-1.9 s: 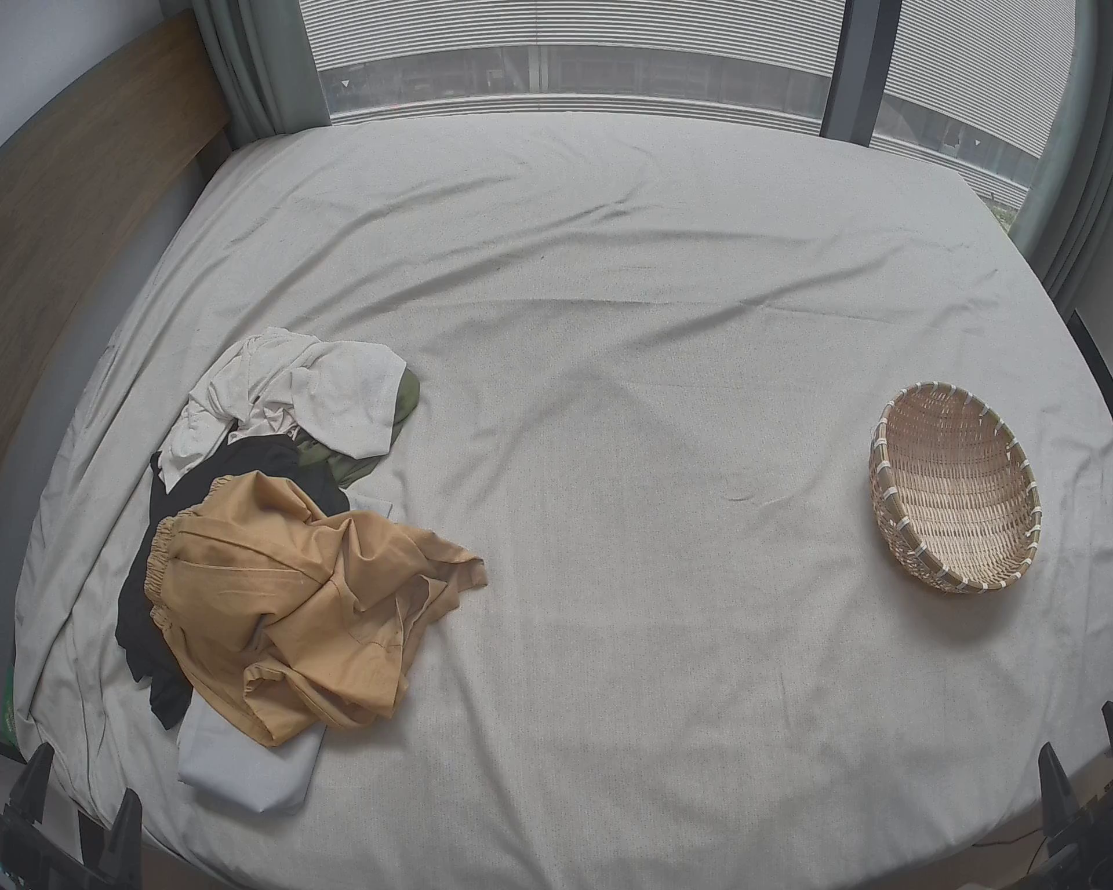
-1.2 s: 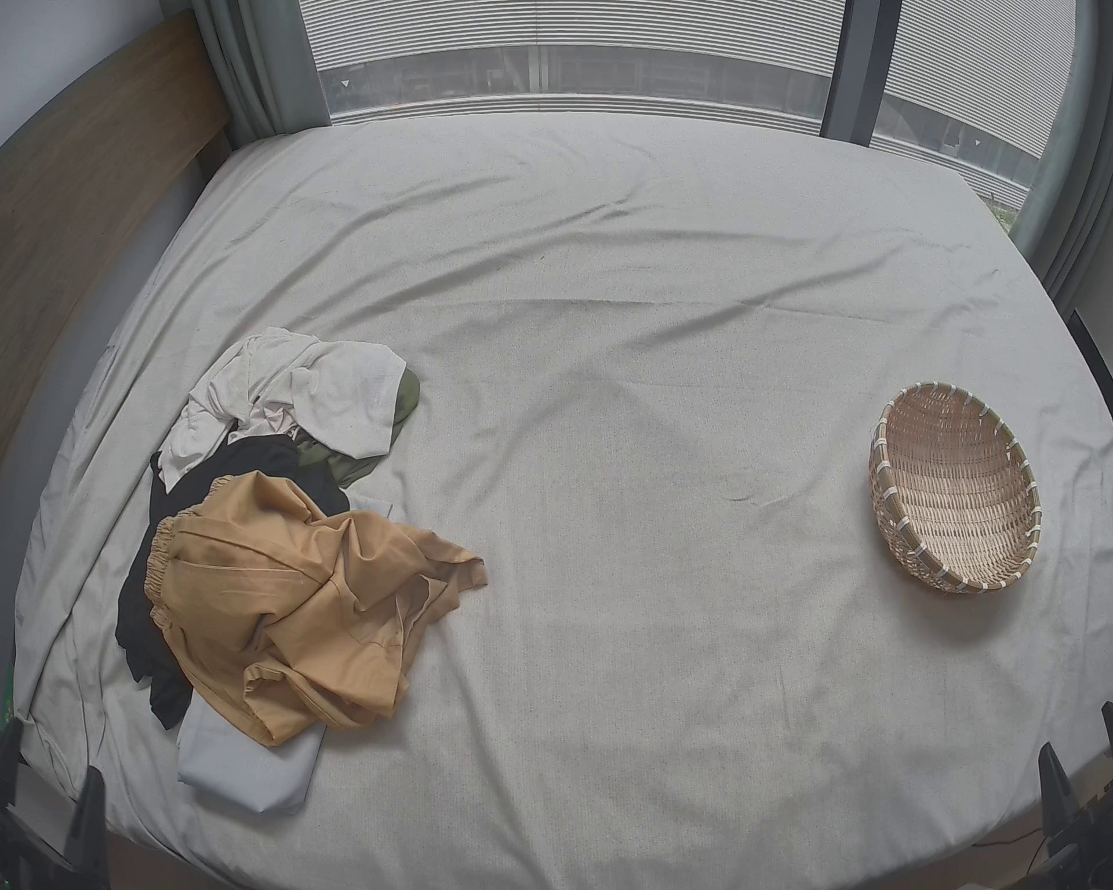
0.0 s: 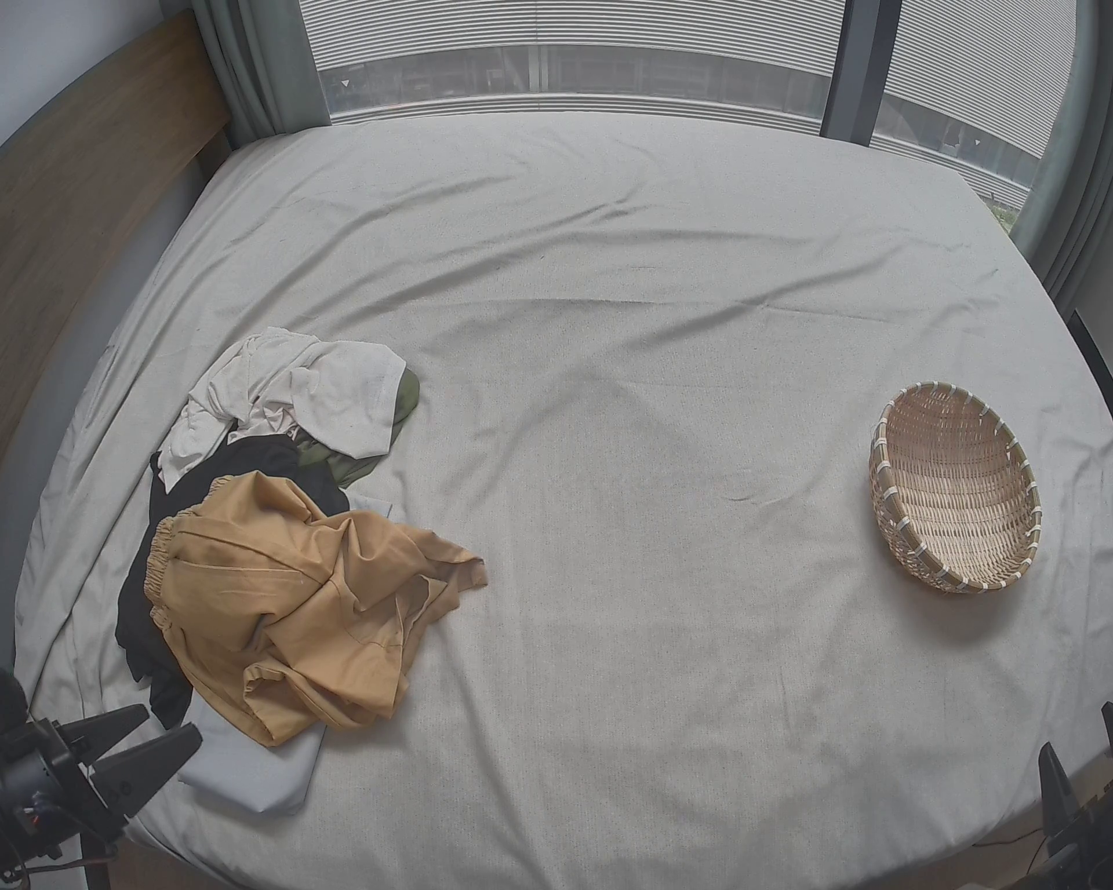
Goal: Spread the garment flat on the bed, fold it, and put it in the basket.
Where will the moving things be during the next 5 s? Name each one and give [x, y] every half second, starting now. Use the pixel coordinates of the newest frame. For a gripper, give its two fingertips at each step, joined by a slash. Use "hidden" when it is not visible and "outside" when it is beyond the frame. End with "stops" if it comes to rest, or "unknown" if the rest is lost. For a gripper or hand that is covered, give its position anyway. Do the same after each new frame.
tan drawstring shorts: [299, 605] [299, 605] [299, 605] [299, 605] [299, 605] [299, 605] [300, 604] [307, 604] [329, 605] [370, 609] [414, 618]
robot's left gripper: [148, 705]/[196, 725] [220, 676]/[279, 673] [267, 693]/[331, 681] [289, 710]/[355, 696] [309, 714]/[375, 701] [326, 694]/[391, 682] [344, 703]/[409, 694] [391, 689]/[395, 688] [463, 678]/[468, 677] [545, 661]/[549, 661] [608, 665]/[613, 664]

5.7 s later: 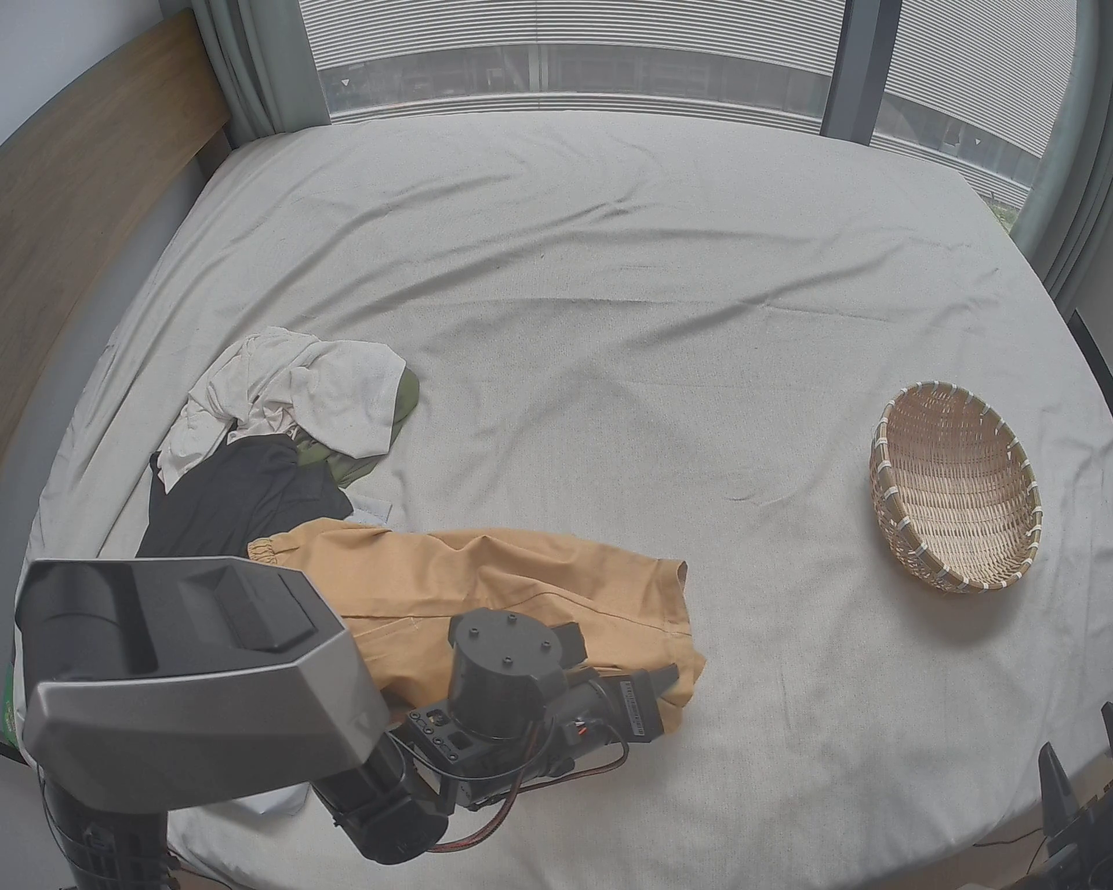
tan drawstring shorts: [475, 631] [511, 641] [544, 651] [561, 659] [564, 667] stops
robot's left gripper: [675, 670]/[680, 670] [722, 670]/[728, 669] [759, 673]/[765, 672] [785, 676]/[791, 676] [763, 682]/[822, 681] [701, 742]/[786, 750] [569, 730]/[656, 743] [406, 680]/[476, 681] [337, 655]/[397, 652] [325, 673]/[388, 672] [343, 688]/[406, 688]

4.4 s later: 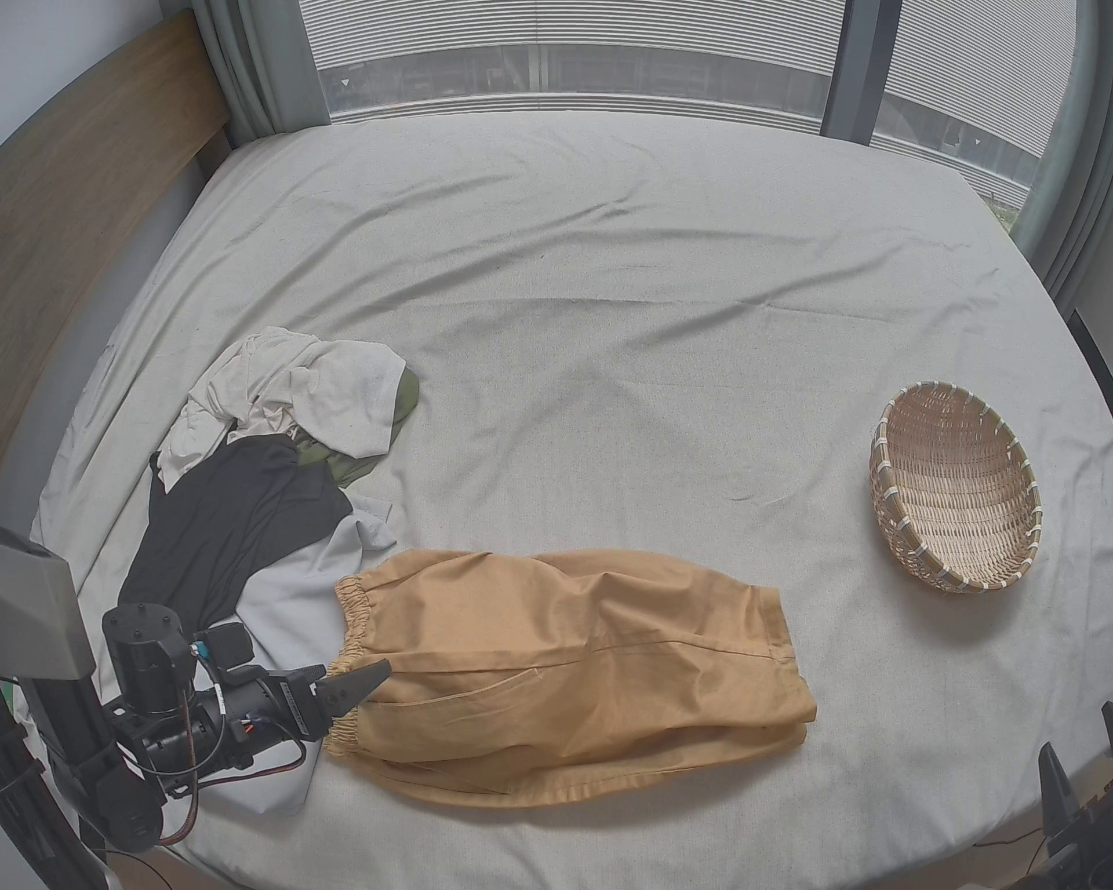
robot's left gripper: [324, 670]/[386, 669] [336, 686]/[399, 685] [366, 685]/[428, 691] [374, 671]/[433, 682] [403, 671]/[464, 683] [418, 670]/[440, 674] [429, 589]/[433, 589] [431, 557]/[435, 558] [422, 549]/[426, 550] [409, 523]/[412, 523] [411, 511]/[414, 512]
robot's right gripper: [1052, 740]/[1109, 701] [1052, 739]/[1109, 701] [1052, 739]/[1109, 701] [1052, 739]/[1109, 701] [1052, 739]/[1109, 701] [1052, 739]/[1109, 701] [1051, 740]/[1108, 702] [1051, 740]/[1108, 701] [1105, 696]/outside outside [991, 507]/[998, 500]

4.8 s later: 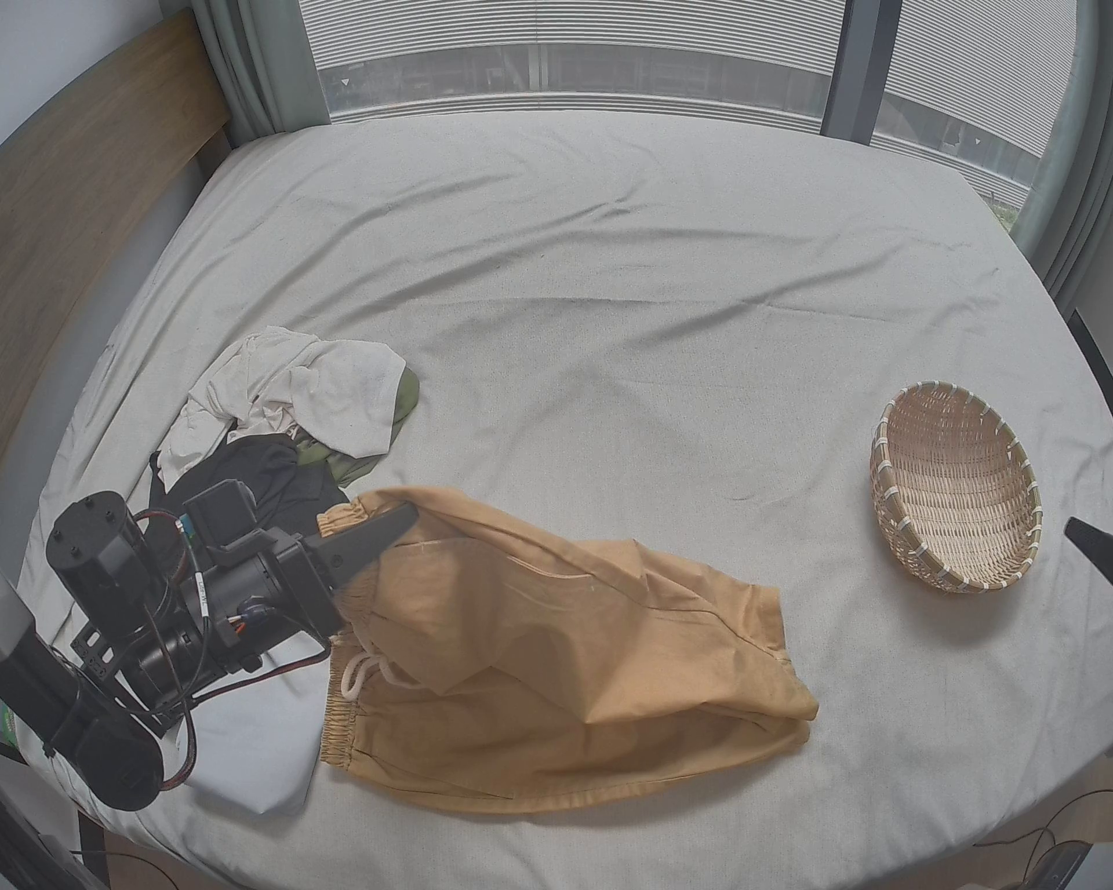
robot's left gripper: [408, 507]/[411, 508] [396, 524]/[399, 524] [391, 554]/[395, 555] [398, 566]/[401, 567] [399, 567]/[402, 568] [400, 567]/[403, 568] [400, 564]/[404, 565] [401, 545]/[404, 546] stops
robot's right gripper: [1092, 525]/[1065, 511] [890, 504]/[923, 500] [827, 575]/[871, 576] [789, 611]/[836, 611] [760, 625]/[805, 626] [746, 649]/[784, 648] [769, 632]/[771, 632] [783, 594]/[789, 595] [763, 606]/[802, 610] [744, 630]/[783, 633] [724, 632]/[764, 632]

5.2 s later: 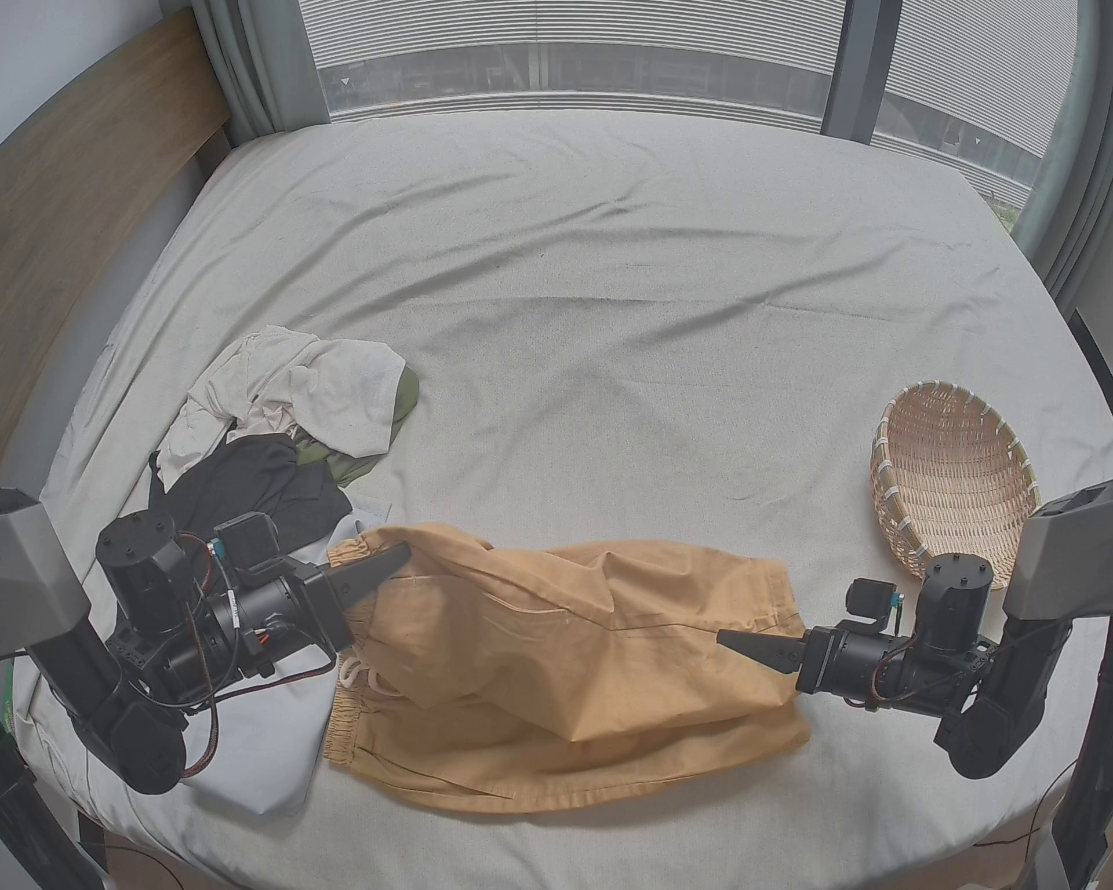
tan drawstring shorts: [558, 664] [557, 661] [563, 634] [570, 602] [574, 579] [575, 572] [575, 564] [574, 563] [569, 572] [564, 587] [565, 593]
robot's left gripper: [403, 549]/[406, 549] [402, 537]/[406, 538] [397, 477]/[401, 478] [357, 452]/[360, 453] [349, 443]/[351, 443] [353, 433]/[356, 434] [361, 414]/[363, 414] [371, 378]/[374, 378] [368, 379]/[394, 375] [374, 393]/[413, 382] [347, 431]/[386, 414]
robot's right gripper: [723, 630]/[759, 630] [746, 607]/[748, 607] [796, 501]/[797, 502] [859, 420]/[860, 421] [884, 405]/[884, 406] [884, 401]/[885, 402] [857, 398]/[858, 399] [834, 372]/[835, 373] [817, 384]/[819, 385] [802, 398]/[833, 413] [799, 424]/[832, 435]

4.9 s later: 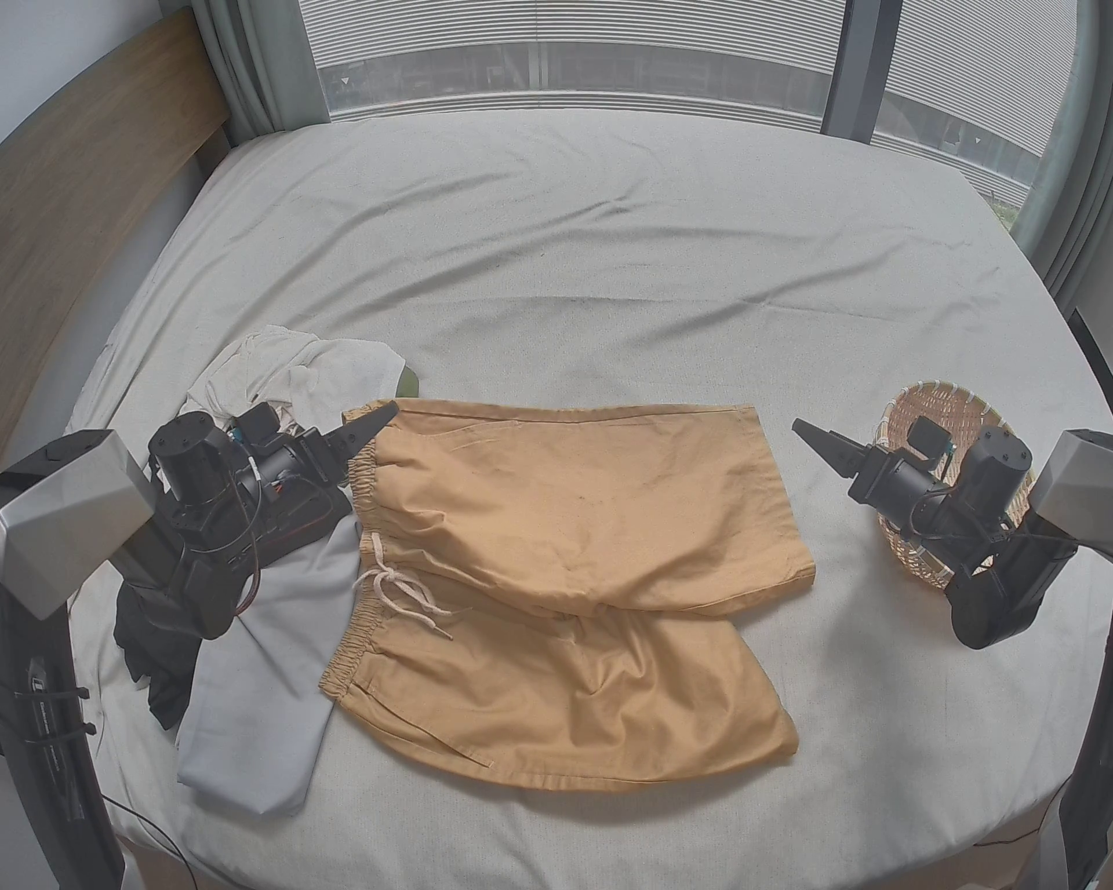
robot's left gripper: [351, 428]/[390, 411] [328, 478]/[368, 462] [319, 513]/[360, 507] [353, 563]/[397, 563] [362, 573]/[407, 574] [363, 573]/[407, 575] [363, 575]/[408, 577] [365, 579]/[410, 581] [369, 582]/[413, 584] stops
robot's right gripper: [799, 421]/[833, 433] [792, 478]/[829, 482] [782, 541]/[821, 536] [760, 593]/[801, 584] [742, 655]/[787, 636] [726, 683]/[765, 665] [743, 715]/[745, 714] [733, 761]/[736, 758] [704, 711]/[750, 682] [710, 680]/[727, 671] [742, 667]/[744, 666]

